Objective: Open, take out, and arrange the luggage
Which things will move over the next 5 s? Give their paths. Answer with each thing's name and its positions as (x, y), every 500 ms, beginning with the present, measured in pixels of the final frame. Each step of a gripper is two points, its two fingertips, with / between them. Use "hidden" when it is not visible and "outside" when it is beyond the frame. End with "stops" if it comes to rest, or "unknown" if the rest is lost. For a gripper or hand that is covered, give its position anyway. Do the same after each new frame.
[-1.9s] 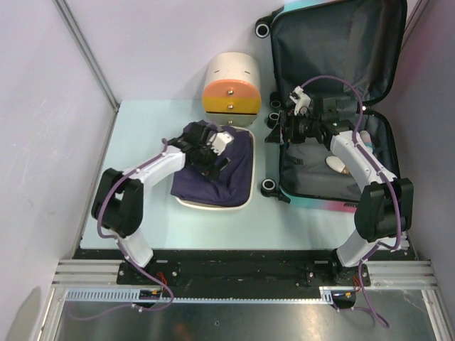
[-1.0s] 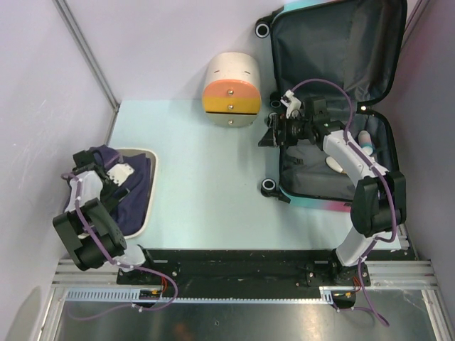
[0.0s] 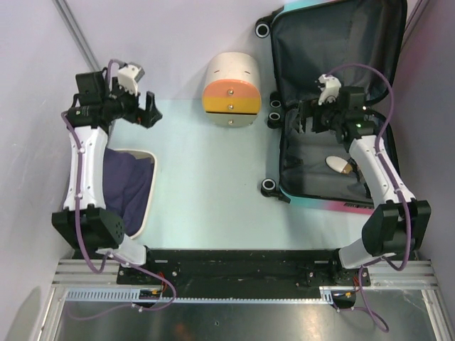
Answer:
orange drawer: (231, 88) (231, 88) (231, 88) (231, 88) (231, 88) (231, 88) (231, 88) (231, 89) (231, 95) stops
robot's left gripper: (141, 106)/(162, 116) (165, 84)/(185, 94) (206, 102)/(223, 117) (200, 83)/(223, 96) (226, 97)/(240, 95) (229, 100)/(238, 94) (229, 95)/(233, 89) (232, 94)/(233, 92) (231, 106)/(233, 105) (227, 118)/(237, 105) (208, 118)/(223, 115)
robot's right gripper: (293, 123)/(314, 119) (325, 134)/(345, 131) (340, 134)/(361, 133) (336, 138)/(355, 135) (334, 137)/(353, 135) (337, 134)/(357, 132) (337, 131)/(357, 130) (337, 130)/(357, 129) (335, 133)/(355, 131) (337, 134)/(356, 132) (327, 165)/(343, 153)

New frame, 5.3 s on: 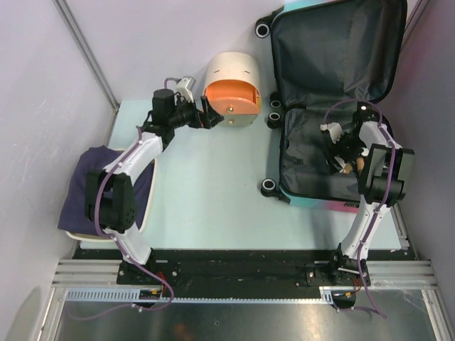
white oval bottle with tan cap: (338, 165) (338, 165) (306, 149) (276, 139) (262, 145) (255, 133) (244, 98) (230, 91) (220, 96) stops
robot's left gripper: (207, 115)/(223, 118) (206, 108)/(223, 113) (223, 97)/(235, 117) (260, 118)/(258, 145) (262, 136)/(257, 153) (257, 147)/(257, 148) (237, 80)/(237, 81) (233, 79)/(237, 93) (230, 66)/(238, 85) (232, 64)/(243, 81) (236, 75)/(246, 90)
robot's right gripper: (332, 172)/(346, 161) (334, 171)/(344, 162) (315, 148)/(322, 138) (269, 148)/(271, 139) (258, 154)/(258, 145) (257, 154)/(258, 142) (308, 114)/(318, 111) (305, 120)/(316, 117) (320, 120)/(334, 117) (351, 138)/(370, 136) (356, 137)/(375, 136)

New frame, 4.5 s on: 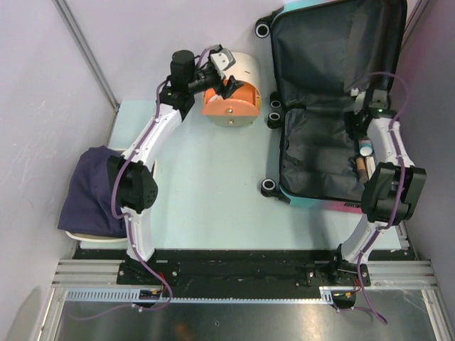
tan foundation bottle: (362, 170) (362, 170) (362, 170) (362, 170) (361, 170) (355, 170) (325, 149) (294, 126) (264, 103) (260, 99) (258, 96)
pink and teal spray bottle: (365, 143) (365, 143) hidden hidden hidden hidden hidden hidden (345, 136) stops
slim silvery white box: (373, 177) hidden hidden hidden hidden hidden hidden hidden (353, 187) stops
robot's left gripper: (233, 65)/(244, 83) (236, 76)/(246, 91) (235, 78)/(245, 95) (237, 79)/(247, 96) (238, 80)/(248, 97) (238, 82)/(247, 99) (237, 85)/(247, 102) (243, 77)/(253, 94) (260, 84)/(266, 93) (260, 92)/(264, 95) (260, 87)/(262, 88)
robot's right gripper: (351, 140)/(369, 137) (356, 138)/(376, 138) (354, 151)/(372, 153) (355, 162)/(370, 163) (355, 165)/(365, 166) (351, 173)/(363, 175) (349, 172)/(357, 173) (324, 128)/(331, 128) (260, 112)/(266, 107) (255, 105)/(261, 100) (249, 108)/(263, 97)

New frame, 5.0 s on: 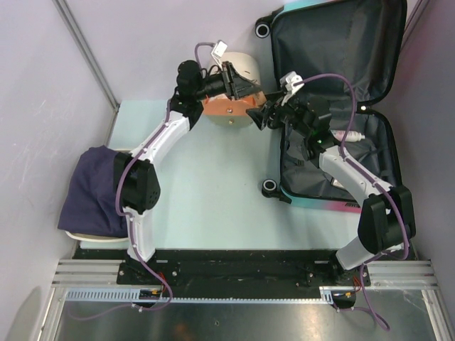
orange drawer: (231, 100) (231, 100) (231, 100) (231, 100) (231, 100) (231, 100) (231, 99) (231, 97) (232, 88) stops
tan foundation bottle: (258, 96) (231, 79) (230, 89) (250, 95) (250, 95) (250, 96) (250, 94) (250, 93) hidden hidden hidden
robot's left gripper: (258, 86)/(261, 87) (229, 66)/(235, 69) (230, 72)/(235, 78) (230, 68)/(242, 85) (230, 76)/(231, 78) (229, 99)/(229, 99) (231, 101)/(231, 101) (230, 101)/(230, 101) (237, 89)/(237, 89) (226, 102)/(235, 105) (225, 113)/(234, 111)
robot's right gripper: (248, 109)/(264, 96) (279, 104)/(299, 96) (282, 106)/(302, 97) (283, 106)/(303, 98) (284, 107)/(304, 98) (285, 108)/(305, 100) (284, 109)/(304, 101) (284, 111)/(303, 103) (284, 110)/(303, 103) (286, 110)/(306, 103) (299, 110)/(320, 105)

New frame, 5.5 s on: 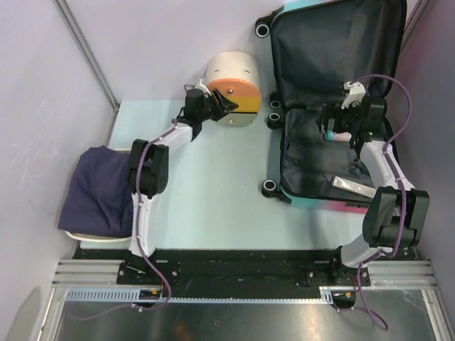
yellow drawer: (232, 104) (234, 103) (234, 103) (232, 110) (232, 114) stops
pink and teal spray bottle: (345, 136) (345, 136) (345, 136) (345, 136) (345, 136) (345, 136) (345, 136) (342, 130) (328, 105) (279, 86) (266, 87)
robot's left gripper: (232, 111)/(238, 106) (233, 109)/(237, 105) (234, 106)/(235, 105) (232, 115)/(233, 114) (232, 131)/(235, 124) (220, 136)/(230, 124) (204, 128)/(217, 122) (197, 117)/(212, 114) (200, 88)/(216, 94) (257, 85)/(269, 94) (258, 89)/(268, 95)
robot's right gripper: (317, 121)/(340, 117) (320, 120)/(343, 114) (316, 121)/(339, 114) (317, 117)/(340, 110) (321, 120)/(343, 112) (331, 120)/(347, 105) (338, 143)/(344, 128) (337, 135)/(340, 127) (325, 99)/(333, 94) (275, 80)/(280, 80) (263, 79)/(267, 79)

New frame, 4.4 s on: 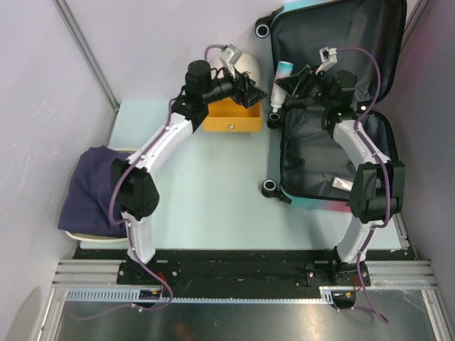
yellow drawer: (232, 115) (232, 115) (232, 115) (232, 115) (232, 115) (232, 115) (232, 115) (233, 111) (235, 104) stops
pink and teal spray bottle: (280, 86) (268, 86) (261, 88) (242, 91) (233, 97) (237, 103) (236, 104) (236, 104) hidden hidden hidden
robot's left gripper: (255, 83)/(267, 92) (257, 88)/(268, 95) (262, 92)/(265, 94) (227, 91)/(234, 96) (231, 96)/(233, 106) (229, 92)/(233, 110) (235, 114)/(235, 114) (231, 119)/(231, 119) (232, 102)/(233, 103) (220, 120)/(229, 120) (231, 127)/(237, 121)
robot's right gripper: (279, 80)/(284, 80) (264, 79)/(268, 79) (258, 83)/(263, 82) (285, 76)/(297, 77) (290, 80)/(303, 80) (289, 81)/(303, 81) (293, 83)/(307, 83) (293, 85)/(306, 85) (292, 86)/(306, 86) (292, 87)/(306, 87) (293, 92)/(308, 93)

